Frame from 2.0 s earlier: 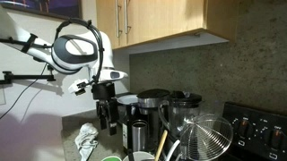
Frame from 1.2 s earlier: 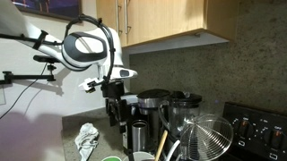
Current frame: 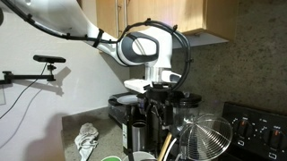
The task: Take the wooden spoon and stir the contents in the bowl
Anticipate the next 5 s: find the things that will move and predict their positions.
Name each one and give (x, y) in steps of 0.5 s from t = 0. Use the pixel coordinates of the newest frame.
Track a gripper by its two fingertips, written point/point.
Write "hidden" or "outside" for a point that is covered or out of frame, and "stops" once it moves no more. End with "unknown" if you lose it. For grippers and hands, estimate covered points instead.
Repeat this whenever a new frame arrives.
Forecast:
wooden slotted spoon: (163, 151) (163, 151) (163, 151) (163, 151) (162, 152) (165, 154) (166, 154) (164, 150) (160, 147) (156, 141) (152, 125)
metal wire skimmer: (205, 140) (205, 140) (205, 140) (205, 140) (205, 140) (206, 140) (207, 140) (205, 138) (200, 137) stops
white-handled utensil: (169, 150) (169, 150) (169, 150) (168, 151) (166, 154) (168, 156) (173, 151) (173, 150) (168, 149) stops
black-handled utensil: (130, 156) (130, 156) (130, 156) (130, 156) (130, 156) (131, 155) (138, 152) (142, 151) (135, 153) (131, 155) (129, 157)
gripper: (163, 136)/(149, 125) (167, 129)/(152, 120) (171, 135)/(156, 124) (172, 142)/(156, 129) (171, 148)/(156, 134) (173, 150)/(166, 144) (170, 146)/(169, 144) (169, 139)/(167, 138) (165, 135)/(163, 133) (163, 120)/(161, 119) (160, 92)/(158, 92)

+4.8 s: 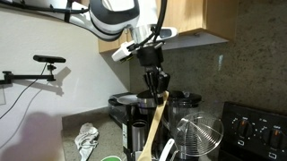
wooden slotted spoon: (153, 133) (152, 113) (149, 120) (147, 128) (144, 138) (145, 141) (148, 140) (146, 141) stops
gripper: (161, 104)/(159, 104) (157, 79)/(156, 79) (156, 68)/(154, 68) (153, 93)/(152, 92) (147, 118)/(146, 117) (149, 121)/(148, 120) (151, 118)/(150, 117) (149, 121)/(148, 121) (149, 120)/(148, 120) (147, 121)/(146, 121) (144, 122)/(143, 121)

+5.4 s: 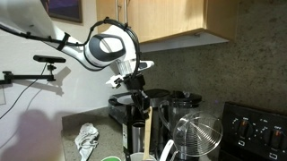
wooden slotted spoon: (147, 140) (143, 140) (143, 141) (144, 141) (146, 141) (145, 141) (143, 140) (147, 135) (148, 122) (147, 106) (147, 103)
gripper: (147, 118)/(145, 118) (145, 118)/(144, 118) (142, 119)/(141, 119) (149, 117)/(147, 117) (148, 118)/(147, 117) (144, 119)/(143, 118) (143, 118)/(142, 117) (147, 111)/(145, 110) (145, 95)/(144, 94) (143, 79)/(142, 78) (145, 68)/(144, 68)

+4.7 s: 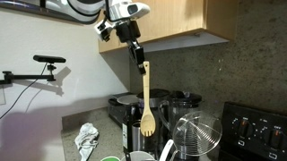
wooden slotted spoon: (147, 101) (147, 104) (146, 113) (145, 124) (143, 136) (146, 139) (147, 139) stops
white-handled utensil: (166, 151) (166, 151) (166, 151) (166, 151) (166, 151) (160, 150) stops
gripper: (144, 73)/(143, 73) (144, 67)/(144, 68) (140, 75)/(140, 75) (142, 93)/(142, 93) (143, 106)/(143, 105) (145, 116)/(145, 115) (147, 119)/(147, 118) (149, 119)/(149, 118) (146, 125)/(146, 122) (141, 141)/(140, 130) (143, 136)/(142, 124)

